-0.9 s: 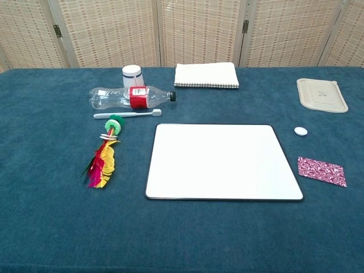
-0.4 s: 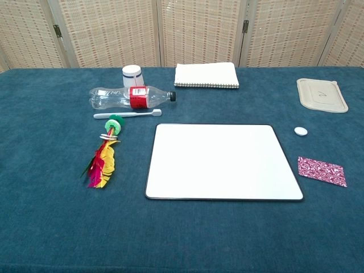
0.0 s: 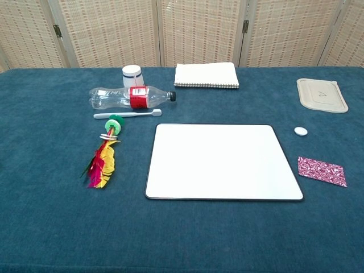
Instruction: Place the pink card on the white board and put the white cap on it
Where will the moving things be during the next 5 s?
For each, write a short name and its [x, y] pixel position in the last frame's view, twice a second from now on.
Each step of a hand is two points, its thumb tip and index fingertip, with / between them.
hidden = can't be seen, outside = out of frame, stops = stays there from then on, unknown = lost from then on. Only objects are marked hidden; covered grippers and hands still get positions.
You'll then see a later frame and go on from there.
pink patterned card: [322, 171] [322, 171] [322, 171] [322, 171] [322, 171] [322, 171] [321, 172] [317, 156] [280, 139] [252, 147] [249, 153]
grey and black robot hand: outside outside [361, 169]/[343, 135] [344, 180]/[329, 146] [330, 184]/[317, 151] [325, 187]/[315, 160] [323, 184]/[315, 161] [320, 168]/[312, 146] [284, 149]/[276, 129] [259, 153]/[246, 120] [290, 139]/[274, 102]

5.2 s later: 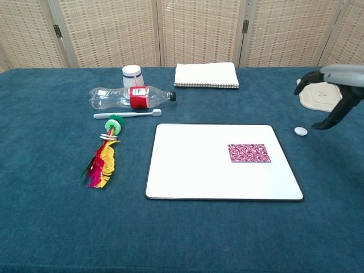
white round cap: [301, 131] [301, 131] [301, 131] [301, 131] [301, 131] [301, 132] [295, 128] [279, 132] [257, 143] [251, 150] [251, 150]
grey and black robot hand: [312, 126]/[295, 94] [344, 121]/[329, 100] [319, 124]/[310, 110] [309, 133]/[301, 121] [303, 137]/[297, 126] [301, 138]/[296, 128] [294, 134]/[291, 124] [278, 138]/[274, 128] [257, 150]/[252, 138] [259, 151]/[243, 128] [276, 125]/[255, 83]

